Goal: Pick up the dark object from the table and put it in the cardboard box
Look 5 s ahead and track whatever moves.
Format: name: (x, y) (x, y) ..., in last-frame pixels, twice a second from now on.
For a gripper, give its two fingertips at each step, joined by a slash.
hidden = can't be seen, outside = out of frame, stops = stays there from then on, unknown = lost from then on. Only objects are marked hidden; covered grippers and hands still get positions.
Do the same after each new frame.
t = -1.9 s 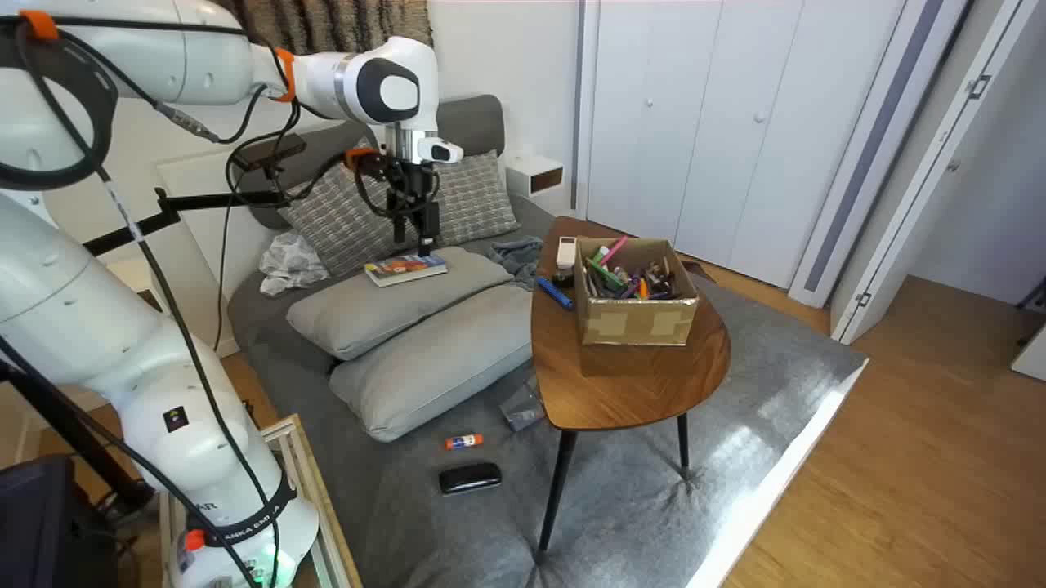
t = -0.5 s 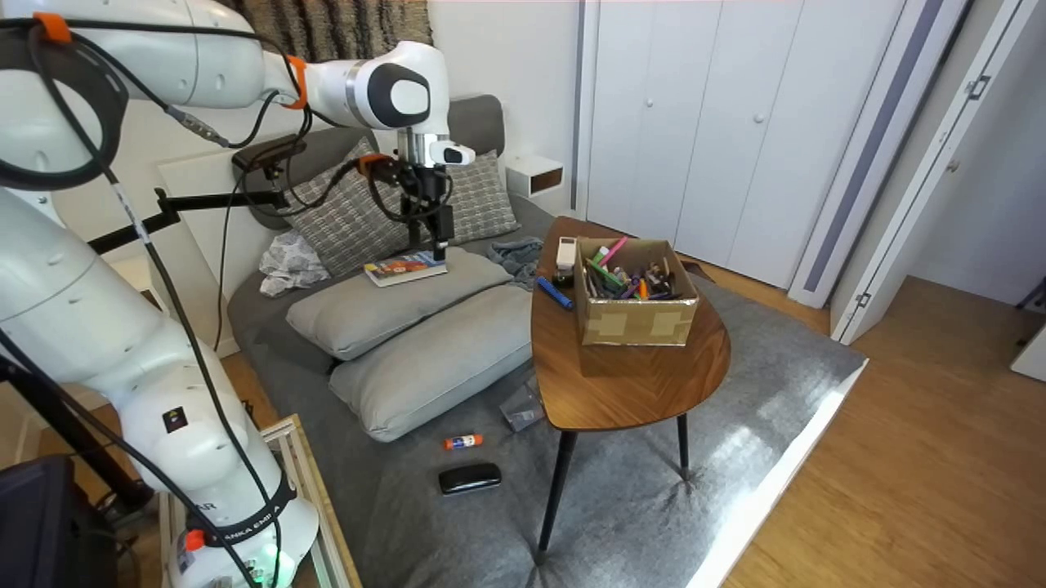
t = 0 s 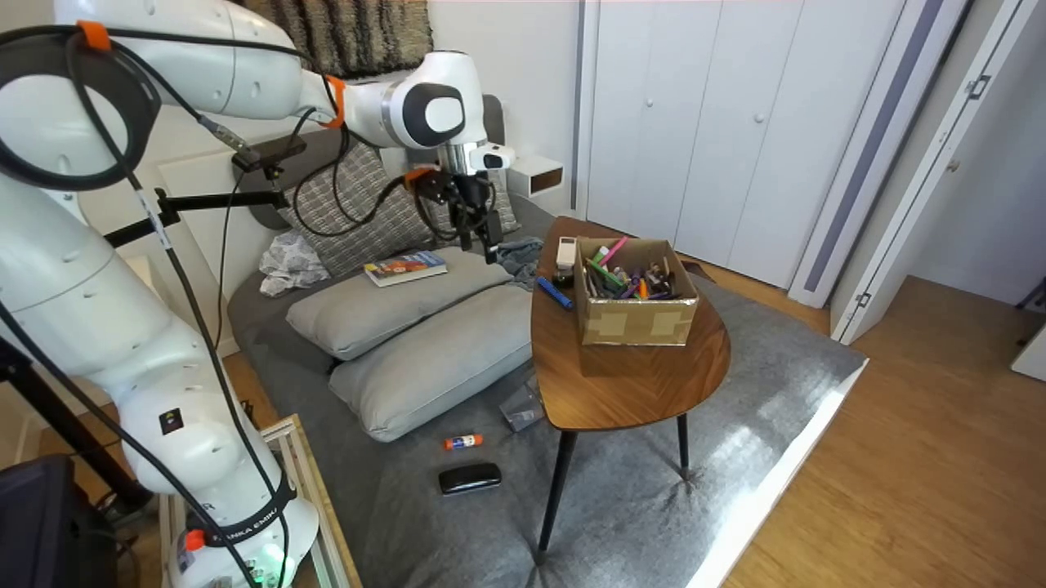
gripper: (492, 262)/(470, 251) (523, 275)/(506, 259) (537, 276)/(522, 260) (538, 278)/(523, 261) (554, 276)/(538, 261) (566, 277)/(549, 261) (569, 278)/(552, 262) (570, 283)/(553, 269) stops

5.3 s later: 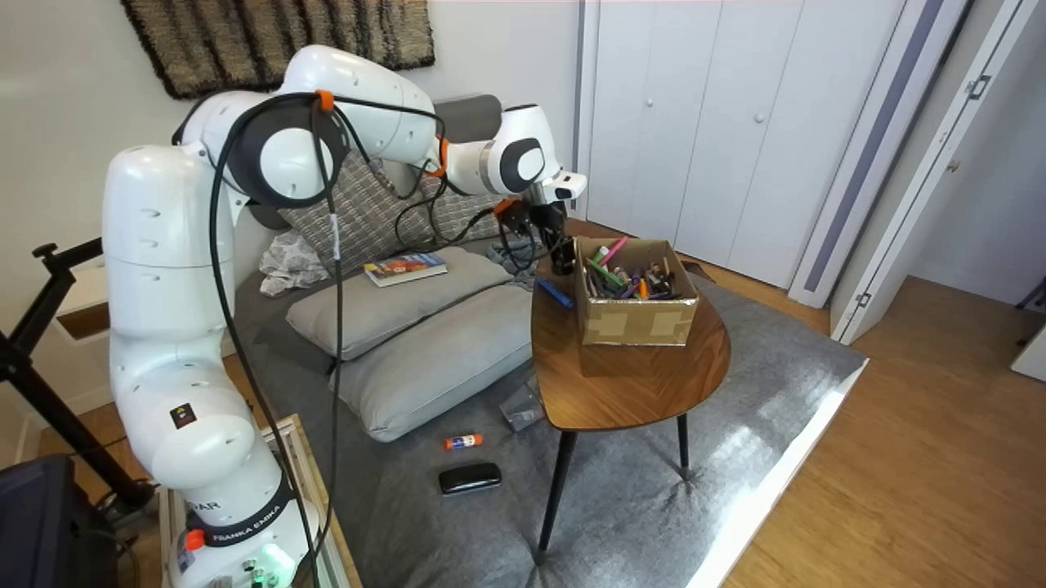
small black object: (562, 268) (563, 240) (582, 243) (608, 270) (617, 280) (639, 267) (658, 275) stops
gripper: (569, 273)/(559, 264) (571, 243)/(560, 235) (589, 243)/(582, 234) (611, 272)/(609, 260) (622, 276)/(622, 263) (642, 268)/(640, 255) (659, 266)/(654, 251) (658, 270)/(653, 255) (657, 271)/(650, 250) (660, 244)/(650, 221) (612, 212)/(595, 193)

